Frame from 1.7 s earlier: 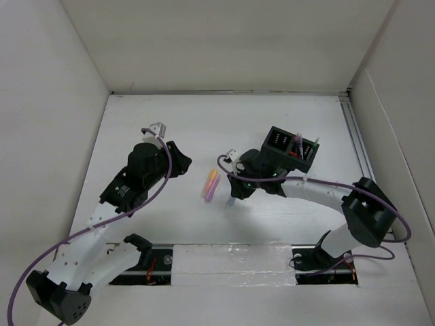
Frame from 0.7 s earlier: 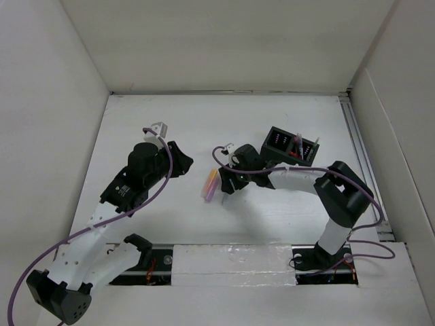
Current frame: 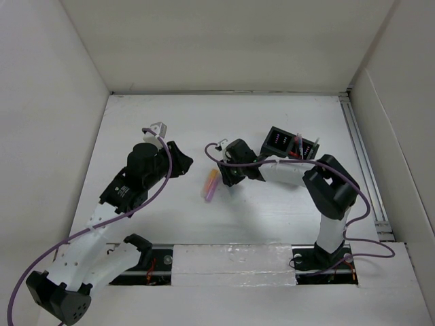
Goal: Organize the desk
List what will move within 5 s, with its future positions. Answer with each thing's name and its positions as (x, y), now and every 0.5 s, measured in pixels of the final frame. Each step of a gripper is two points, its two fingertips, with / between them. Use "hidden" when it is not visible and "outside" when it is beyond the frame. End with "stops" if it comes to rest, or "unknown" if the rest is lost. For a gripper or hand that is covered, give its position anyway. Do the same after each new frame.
blue highlighter: (229, 183) (236, 179) (252, 158) (269, 131) (275, 128) (276, 132) hidden (271, 146) stops
purple highlighter: (213, 188) (212, 190) (211, 190) (211, 190) (211, 190) (211, 190) (211, 190) (211, 190) (211, 189) (225, 195) (231, 197)
robot's left gripper: (185, 159)/(192, 159) (185, 159)/(192, 159) (185, 160)/(192, 159) (186, 159)/(192, 158) (185, 157)/(191, 156) (185, 157)/(192, 156) (183, 155)/(189, 154) (178, 156)/(185, 155) stops
robot's right gripper: (225, 182)/(229, 179) (229, 179)/(237, 172) (235, 171)/(238, 169) (276, 100)/(280, 98) (266, 118)/(269, 116) (270, 124)/(281, 116) (229, 162)/(233, 156) (210, 187)/(222, 174) (210, 185)/(224, 175) (224, 186)/(232, 180) (226, 186)/(233, 179)

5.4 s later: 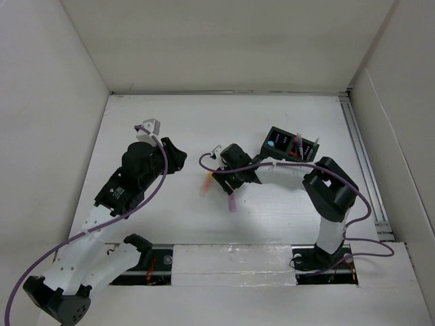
purple highlighter: (231, 197) (235, 200) (234, 203) (233, 203) (233, 203) (235, 202) (242, 194) (272, 138) (283, 122) (278, 134) (275, 139)
robot's right gripper: (226, 189)/(236, 178) (229, 194)/(236, 188) (229, 191)/(242, 180) (229, 203)/(238, 195) (222, 197)/(231, 189) (224, 194)/(230, 189) (227, 184)/(230, 180) (271, 117)/(275, 115) (278, 109)/(282, 107) (276, 118)/(285, 113) (249, 136)/(249, 136)

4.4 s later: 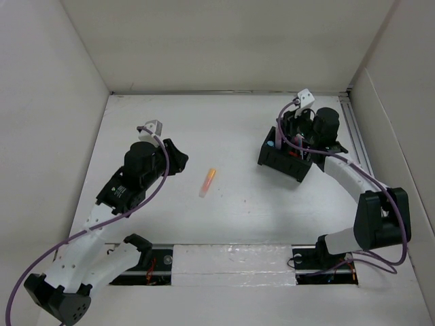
purple highlighter: (278, 134) (276, 138) (273, 143) stops
orange highlighter: (207, 183) (207, 182) (207, 182) (207, 181) (205, 181) (214, 181) (261, 125) (277, 129) hidden (277, 147) (277, 147)
robot's left gripper: (179, 157)/(187, 156) (176, 154)/(185, 153) (173, 154)/(187, 153) (173, 159)/(187, 158) (172, 158)/(186, 158) (167, 140)/(180, 139) (192, 152)/(202, 153) (215, 150)/(229, 153) (206, 150)/(223, 152) (198, 142)/(220, 142) (165, 124)/(192, 117)
robot's right gripper: (276, 119)/(284, 113) (254, 131)/(254, 131) (209, 180)/(218, 170) (201, 180)/(212, 174) (197, 181)/(205, 176) (209, 179)/(212, 176) (261, 104)/(265, 102) (272, 126)/(276, 124) (272, 129)/(281, 122) (280, 121)/(280, 121) (292, 153)/(314, 133)

